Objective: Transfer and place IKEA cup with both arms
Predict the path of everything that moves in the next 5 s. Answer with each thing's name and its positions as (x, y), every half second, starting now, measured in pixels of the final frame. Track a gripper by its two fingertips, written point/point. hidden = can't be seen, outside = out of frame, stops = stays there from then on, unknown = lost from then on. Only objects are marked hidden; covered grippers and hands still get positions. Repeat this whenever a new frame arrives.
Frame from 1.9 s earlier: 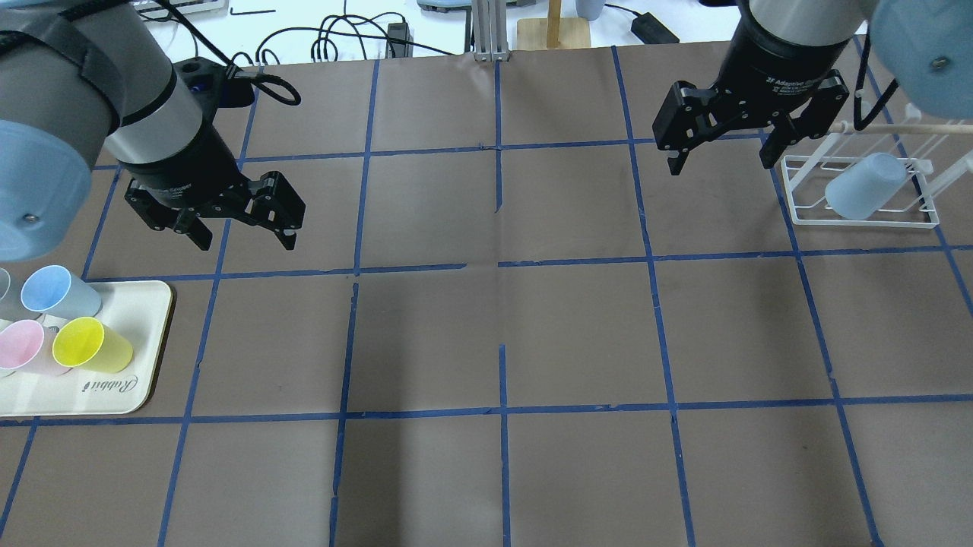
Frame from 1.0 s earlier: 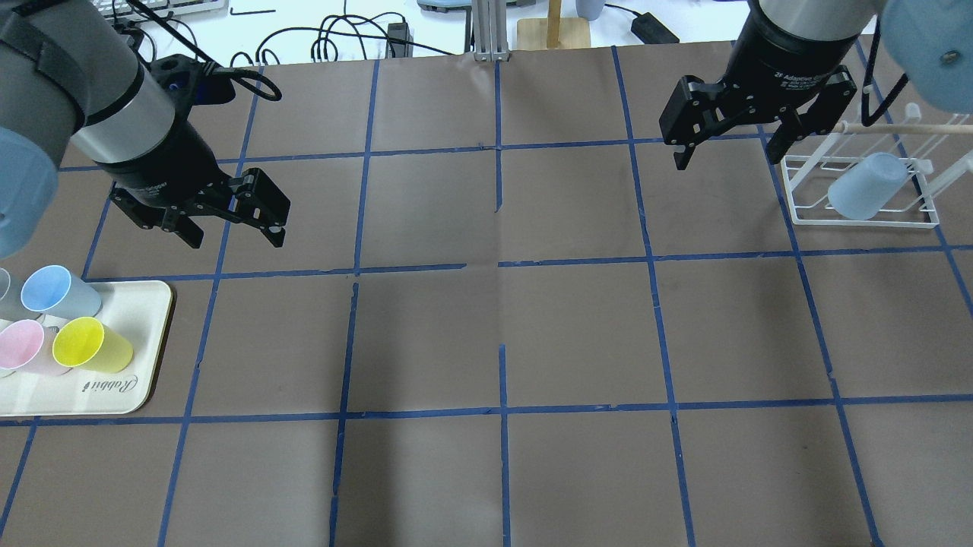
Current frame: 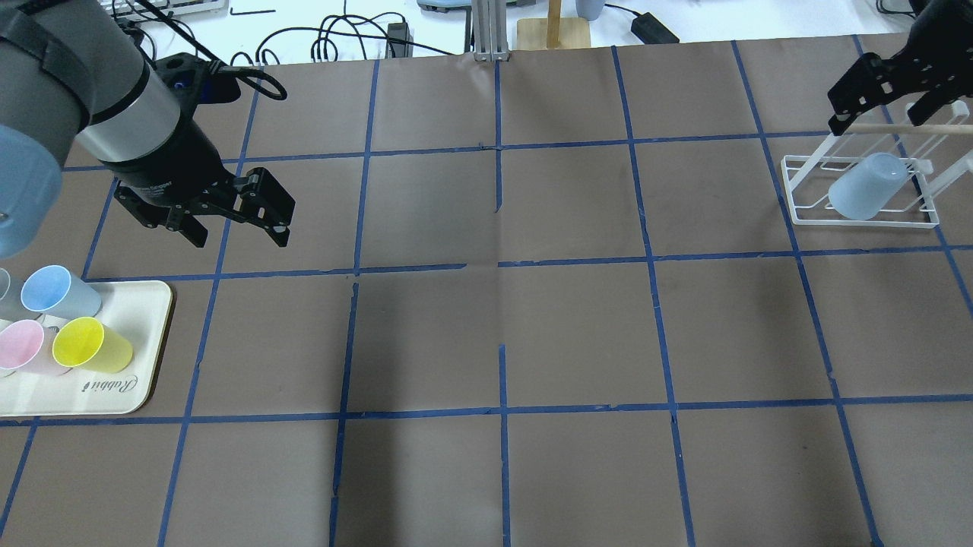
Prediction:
light blue plastic cup: (867, 185) (867, 185) (867, 185) (867, 185) (867, 185) (867, 185) (868, 184) (873, 179) (879, 175) (869, 156) (854, 133)
robot's left gripper: (208, 240)/(282, 239) (209, 237)/(283, 236) (209, 239)/(283, 238) (212, 237)/(286, 236) (224, 230)/(295, 225) (225, 223)/(295, 217) (226, 221)/(297, 213) (247, 216)/(315, 205) (266, 211)/(332, 193) (288, 206)/(350, 182) (316, 181)/(368, 137)
robot's right gripper: (840, 127)/(914, 118) (873, 147)/(936, 132) (861, 163)/(918, 150) (853, 177)/(909, 165) (851, 180)/(906, 168) (847, 178)/(901, 167) (845, 181)/(896, 170) (849, 180)/(891, 171) (857, 172)/(900, 162) (881, 155)/(930, 144) (876, 128)/(922, 123)

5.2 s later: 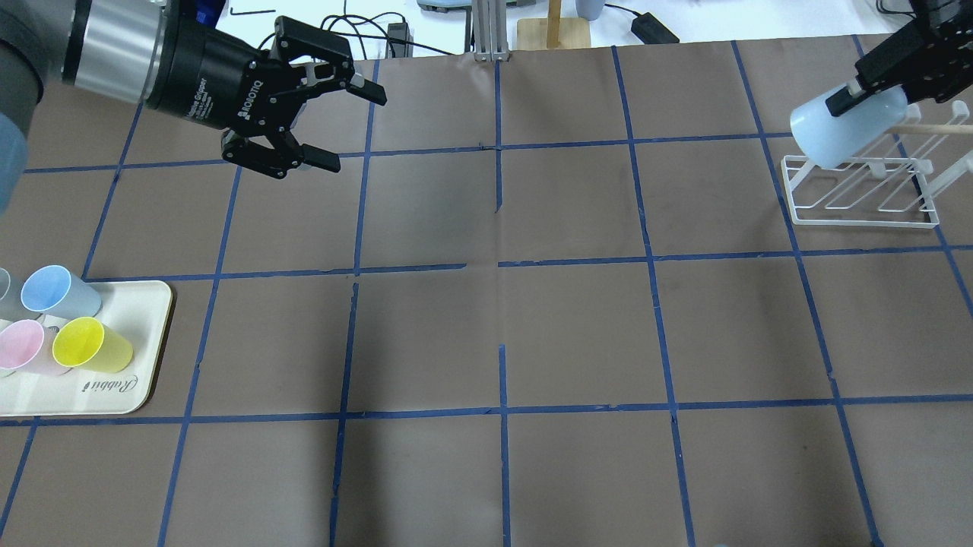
light blue plastic cup: (847, 122) (735, 91) (644, 58) (565, 31) (522, 35) (514, 28) (511, 22) (509, 26) (508, 35) (505, 45) (487, 34)
robot's left gripper: (342, 162)/(384, 102) (390, 107)/(401, 11) (421, 83)/outside (453, 66)/outside (457, 40)/outside (460, 25)/outside (512, 50)/outside (527, 47)/outside (532, 24)/outside (532, 6)/outside outside
robot's right gripper: (833, 110)/(869, 116) (725, 67)/(739, 101) (630, 15)/(637, 65) outside/(566, 46) outside/(526, 53) outside/(520, 51) outside/(516, 33) outside/(516, 35) outside/(523, 41) outside/(525, 36) outside/(551, 39)

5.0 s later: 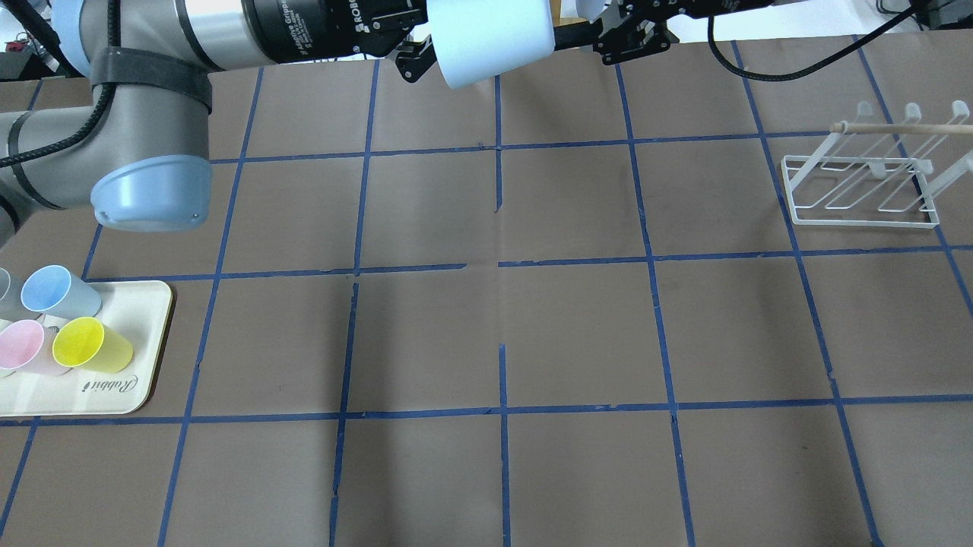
light blue plastic cup: (491, 35) (430, 21) (396, 35) (359, 65) (304, 140) (193, 208) (99, 242) (79, 256) (97, 263) (100, 277) (109, 285)
robot's left gripper: outside outside outside (388, 36)/(389, 34) (339, 127)/(340, 126) (232, 204)/(234, 203) (134, 245)/(136, 245) (111, 262)/(114, 263) (126, 268)/(128, 268) (129, 281)/(131, 282) (135, 288)/(137, 288)
robot's right gripper: outside/(546, 37) (607, 11)/(626, 77) (662, 101)/(713, 133) (654, 153)/(732, 162) (650, 175)/(731, 179) (654, 150)/(735, 151) stops

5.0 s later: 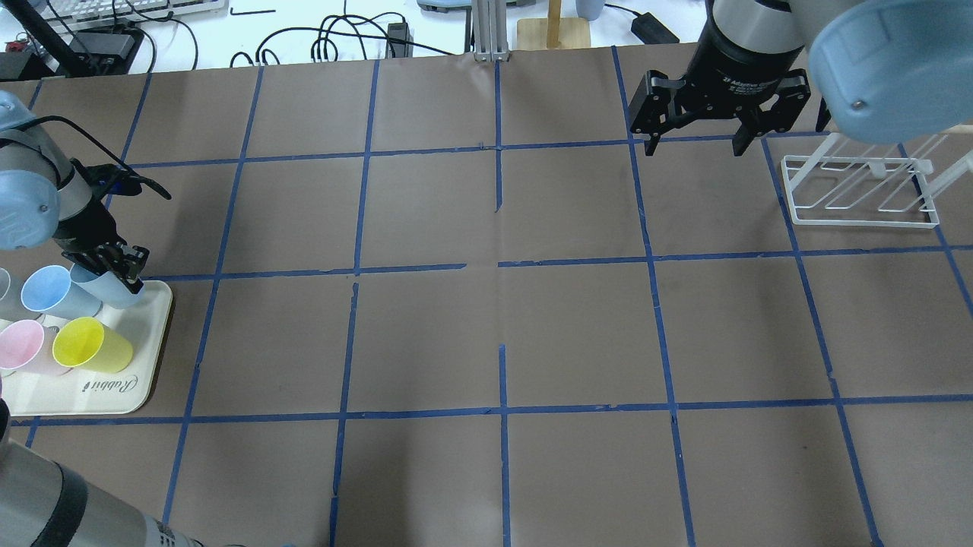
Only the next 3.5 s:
robot's left gripper: (135, 287)/(136, 288) (119, 293)/(143, 295) (88, 288)/(137, 292) (76, 270)/(129, 274) (73, 198)/(137, 199) (156, 173)/(231, 172) (225, 204)/(302, 209) (222, 206)/(295, 218)

